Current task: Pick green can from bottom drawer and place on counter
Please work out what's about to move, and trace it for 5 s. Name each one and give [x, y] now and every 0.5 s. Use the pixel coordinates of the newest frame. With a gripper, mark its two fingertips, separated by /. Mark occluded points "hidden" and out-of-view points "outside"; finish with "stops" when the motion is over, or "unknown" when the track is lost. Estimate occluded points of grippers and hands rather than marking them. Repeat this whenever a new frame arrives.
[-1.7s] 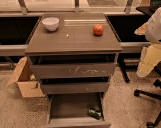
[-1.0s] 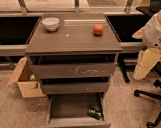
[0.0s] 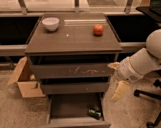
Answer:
robot gripper with yellow fingers: [113, 101]/[108, 66] [112, 105]/[106, 70] [108, 112]/[102, 80] [104, 118]/[98, 90] [103, 120]/[96, 93] [102, 121]/[95, 96] [101, 122]/[94, 99] [100, 123]/[94, 101] [99, 121]/[95, 101] [98, 119]/[95, 99] [96, 119]/[93, 99]

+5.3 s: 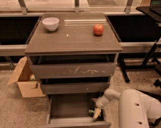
green can: [95, 113] [95, 113] [95, 113] [95, 113] [95, 113] [95, 111] [95, 107] [97, 106] [97, 106] [98, 101] [98, 99]
robot gripper with yellow fingers: [94, 119]/[92, 99] [93, 118]/[91, 100] [94, 119]/[91, 101] [94, 119]/[91, 104] [93, 117]/[91, 106] [94, 115]/[91, 106] [95, 112]/[92, 103] [97, 112]/[93, 102] [97, 112]/[93, 102] [98, 107]/[94, 96] [98, 105]/[93, 94]

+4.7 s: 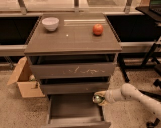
green can: [99, 99] [98, 99] [97, 99] [99, 94] [100, 87] [102, 80] [104, 65] [104, 53] [102, 52] [103, 43] [94, 34]
robot gripper with yellow fingers: [98, 105]/[94, 94] [98, 105]/[93, 94] [98, 105]/[92, 94] [100, 100]/[92, 89] [101, 95]/[92, 85] [103, 89]/[93, 80] [105, 74]/[93, 66] [105, 62]/[93, 56] [103, 61]/[91, 55] [106, 52]/[93, 46] [98, 42]/[85, 37]

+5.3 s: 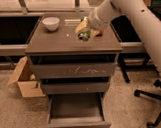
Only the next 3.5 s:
green can: [85, 29] [81, 29] [79, 27] [77, 27] [74, 28] [72, 30] [71, 33] [69, 33]
robot gripper with yellow fingers: [90, 37]/[76, 32] [86, 36]/[72, 32] [84, 34]/[70, 31] [82, 31]/[69, 28] [80, 32]/[67, 29] [77, 34]/[64, 31] [76, 37]/[63, 33] [74, 37]/[61, 32]

